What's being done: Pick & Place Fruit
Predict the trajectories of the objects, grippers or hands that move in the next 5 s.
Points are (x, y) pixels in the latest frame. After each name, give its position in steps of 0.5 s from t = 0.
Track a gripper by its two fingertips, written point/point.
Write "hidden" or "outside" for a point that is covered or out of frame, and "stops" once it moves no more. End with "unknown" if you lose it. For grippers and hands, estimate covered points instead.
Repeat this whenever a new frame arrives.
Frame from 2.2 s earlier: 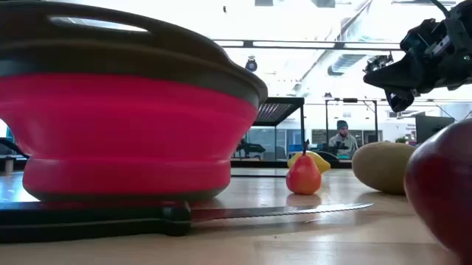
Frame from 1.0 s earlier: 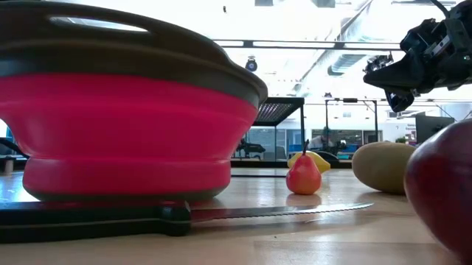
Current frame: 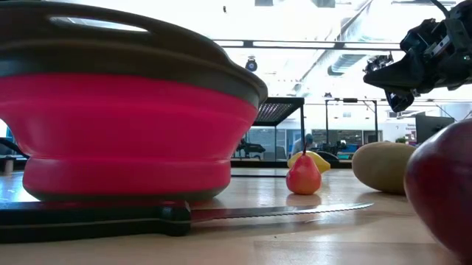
robot's left gripper: (64, 41)/(64, 41) (64, 41)/(64, 41) (64, 41)/(64, 41) (64, 41)/(64, 41) (64, 41)/(64, 41) (65, 41)/(65, 41) (64, 41)/(64, 41) (64, 41)/(64, 41) (65, 41)/(65, 41) (72, 30)/(72, 30) (80, 30)/(80, 30)
robot's right gripper: (364, 82)/(364, 82) (364, 82)/(364, 82) (364, 82)/(364, 82) (364, 82)/(364, 82) (364, 82)/(364, 82) (364, 82)/(364, 82) (364, 82)/(364, 82) (364, 80)/(364, 80) (362, 71)/(362, 71) stops

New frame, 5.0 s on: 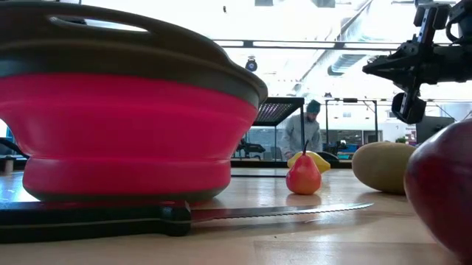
robot's left gripper: (80, 30)/(80, 30) (83, 32)/(83, 32) (94, 38)/(94, 38) (102, 11)/(102, 11) outside outside outside outside outside outside outside
robot's right gripper: (362, 71)/(362, 71) (362, 71)/(362, 71) (362, 71)/(362, 71) (360, 56)/(360, 56) (362, 18)/(362, 18) (333, 9)/(333, 9) (314, 4)/(314, 4) outside outside outside outside

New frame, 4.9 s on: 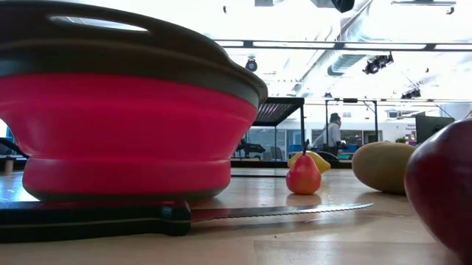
red collapsible colander: (127, 103) (127, 103) (127, 103) (127, 103) (127, 103) (127, 103) (127, 103) (127, 103) (128, 103) (135, 100) (128, 93)
robot's left gripper: outside outside outside (97, 22)/(97, 22) (60, 16)/(60, 16) (56, 25)/(59, 16) (35, 66)/(50, 40) (36, 99)/(53, 78) (46, 126)/(69, 107) (52, 128)/(64, 118) (62, 120)/(63, 119)

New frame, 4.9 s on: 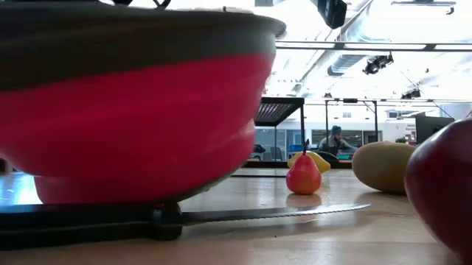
red collapsible colander: (129, 99) (122, 71) (177, 0) (211, 0) (219, 0) (222, 0) stops
robot's left gripper: (62, 122)/(63, 121) (77, 98)/(78, 97) (141, 20)/(142, 19) outside (192, 2)/(192, 1) outside (194, 3)/(194, 2) stops

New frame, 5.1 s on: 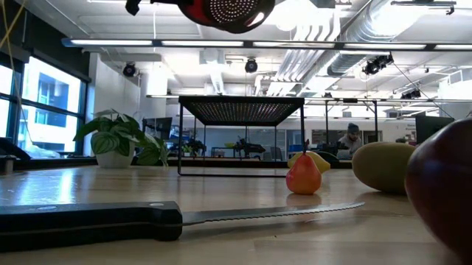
red collapsible colander: (225, 0) (229, 0) (232, 1) (235, 1) (242, 0) (245, 0) (239, 0) (238, 0) (239, 2) (232, 12) (225, 23)
robot's left gripper: (193, 4)/(194, 4) (194, 4)/(194, 3) (196, 1)/outside outside outside outside outside outside outside outside outside
robot's right gripper: outside outside outside outside outside outside outside outside outside outside (251, 28)/(251, 28)

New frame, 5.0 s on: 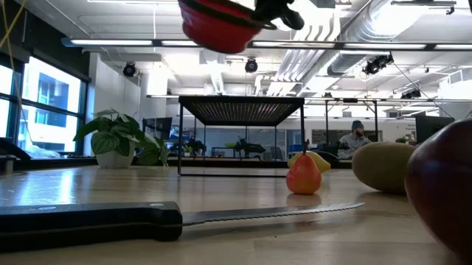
red collapsible colander: (225, 23) (246, 48) (246, 64) (244, 74) (244, 74) (242, 76) (239, 76) (235, 75) (235, 75) (237, 76) (239, 76)
robot's right gripper: (251, 28)/(251, 28) (272, 52)/(272, 53) (269, 72)/(269, 72) (269, 78)/(269, 78) (270, 80)/(270, 80) (267, 80)/(268, 80) (266, 79)/(266, 80) (259, 76)/(264, 79) (262, 71)/(266, 74) (266, 55)/(270, 58) (279, 8)/(282, 13)

